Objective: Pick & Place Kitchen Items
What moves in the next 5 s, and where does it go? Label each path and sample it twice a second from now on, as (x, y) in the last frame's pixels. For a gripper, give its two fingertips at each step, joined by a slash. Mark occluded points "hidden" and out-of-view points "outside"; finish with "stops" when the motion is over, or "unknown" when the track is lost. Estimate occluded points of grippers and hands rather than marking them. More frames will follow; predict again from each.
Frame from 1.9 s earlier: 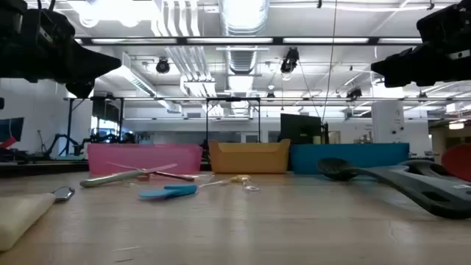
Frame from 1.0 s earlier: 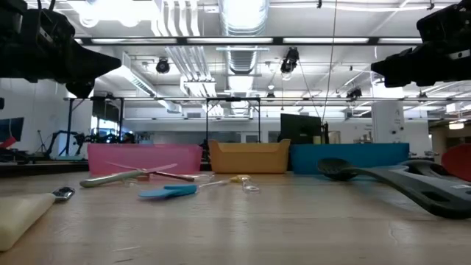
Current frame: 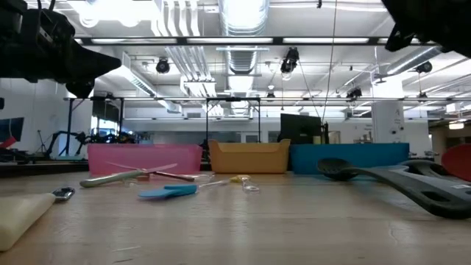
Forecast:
robot's left gripper: (120, 71)/(120, 71) (120, 71)/(120, 70) (120, 71)/(120, 70) (120, 71)/(120, 71) (120, 71)/(120, 70) (120, 71)/(120, 71) (122, 55)/(122, 54) (123, 17)/(122, 15) (155, 56)/(154, 44) (142, 107)/(148, 104) (144, 135)/(151, 136)
robot's right gripper: (382, 0)/(381, 0) (335, 21)/(334, 21) (270, 25)/(269, 25) (215, 65)/(214, 65) (210, 83)/(203, 84) (285, 53)/(285, 54) (352, 30)/(352, 30) (368, 29)/(367, 29) (368, 31)/(368, 31) (368, 33)/(367, 33) (367, 35)/(366, 35)

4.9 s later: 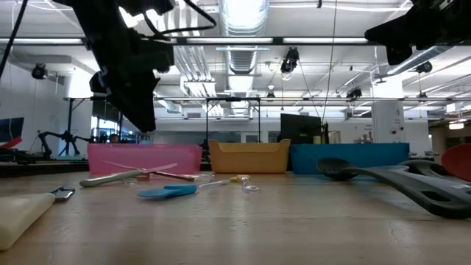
knife with pale green handle: (127, 175) (127, 175) (127, 175) (127, 175) (127, 175) (127, 175) (129, 175) (132, 175) (134, 174) (145, 153) (199, 114)
robot's left gripper: (145, 130)/(151, 129) (131, 150)/(141, 152) (130, 159)/(140, 162) (133, 168)/(144, 172) (136, 167)/(147, 170) (131, 173)/(142, 176) (135, 174)/(146, 176) (133, 177)/(142, 180) (143, 178)/(146, 178) (150, 157)/(152, 157) (213, 110)/(215, 109)
robot's right gripper: (367, 35)/(366, 35) (367, 35)/(366, 35) (367, 37)/(367, 37) (367, 40)/(367, 40) (367, 44)/(367, 44) (367, 44)/(367, 44) (367, 44)/(367, 45) (367, 44)/(367, 45) (367, 45)/(367, 46) (367, 46)/(367, 46) (366, 50)/(366, 50)

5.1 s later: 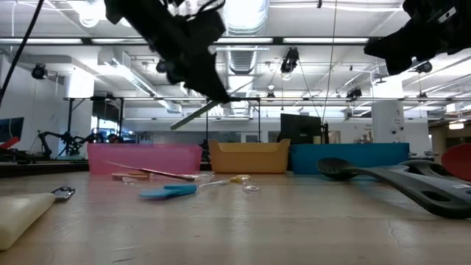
knife with pale green handle: (211, 105) (207, 110) (188, 111) (159, 118) (147, 140) (141, 154) hidden hidden hidden hidden hidden
robot's left gripper: (226, 100)/(228, 99) (239, 87)/(240, 87) (182, 113)/(183, 114) (154, 116)/(155, 117) (146, 141)/(147, 142) (141, 164)/(142, 165) (148, 169)/(150, 170) (143, 152)/(145, 154) (150, 100)/(153, 100) (170, 58)/(172, 55) (176, 31)/(176, 25)
robot's right gripper: (366, 51)/(366, 51) (364, 66)/(364, 66) (360, 72)/(360, 73) (358, 69)/(358, 69) (358, 71)/(358, 71) (358, 70)/(358, 70) (360, 80)/(359, 80) (359, 79)/(359, 79) (359, 79)/(359, 79) (358, 61)/(358, 61) (345, 64)/(345, 64)

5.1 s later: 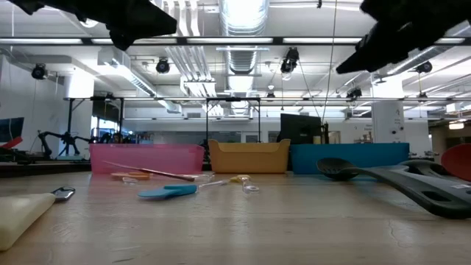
red serving spoon: (459, 162) (459, 162) (459, 162) (459, 162) (459, 162) (458, 162) (446, 151) (428, 112) (400, 88) (375, 84) (373, 96)
black slotted spoon: (394, 183) (394, 183) (394, 183) (394, 183) (394, 183) (394, 183) (382, 179) (364, 177) (357, 177) stops
utensil with thick grey handle: (427, 183) (427, 183) (427, 183) (427, 183) (427, 183) (427, 183) (405, 186) (395, 187) stops
dark grey serving spoon: (440, 172) (440, 172) (440, 172) (440, 172) (440, 172) (439, 172) (414, 178) (400, 180) stops
robot's left gripper: (175, 29)/(175, 23) (173, 18)/(173, 13) (173, 8)/(173, 5) (171, 15)/(172, 14) (171, 20)/(172, 20) stops
robot's right gripper: (338, 73)/(338, 73) (390, 90)/(390, 90) outside outside outside outside outside outside (426, 94)/(429, 93) (384, 85)/(385, 83) (391, 98)/(392, 97)

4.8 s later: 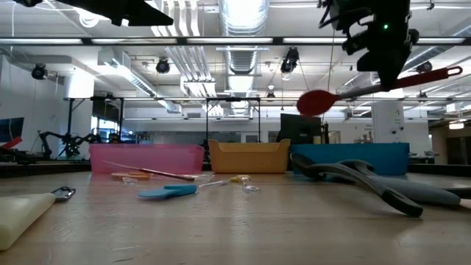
red serving spoon: (376, 88) (367, 107) (368, 129) (371, 138) (375, 146) stops
blue plastic bin: (350, 158) (350, 158) (349, 158) (345, 158) (341, 158) stops
robot's right gripper: (389, 91)/(390, 90) (379, 108)/(380, 106) (381, 130)/(381, 129) (383, 148)/(383, 147) (377, 149)/(380, 143) (375, 128)/(380, 123) (354, 134)/(356, 133) (381, 156)/(381, 155) (378, 161)/(378, 161) (362, 145)/(362, 145) (306, 83)/(306, 83)

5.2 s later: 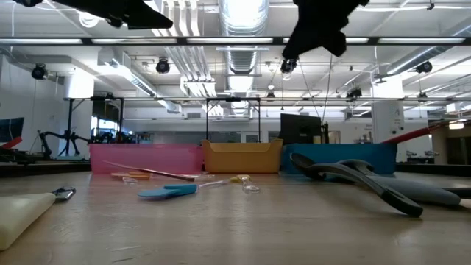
yellow spatula with clear handle: (244, 183) (244, 183) (244, 183) (244, 183) (245, 182) (276, 180) (292, 173) (271, 129) (260, 106) (255, 110) (250, 119)
blue spatula with clear handle: (180, 190) (180, 190) (180, 190) (180, 190) (185, 183) (204, 182) (219, 185) stops
black slotted spoon: (357, 177) (357, 177) (357, 177) (357, 177) (357, 177) (357, 177) (371, 170) (362, 170) stops
robot's right gripper: (284, 56)/(284, 57) (257, 71)/(261, 76) (245, 125)/(262, 131) (237, 165)/(260, 166) (228, 183)/(249, 183) (251, 190)/(264, 187) (256, 175)/(258, 175) (237, 123)/(238, 123) (235, 97)/(236, 98) (234, 99)/(235, 99) (230, 125)/(231, 125)

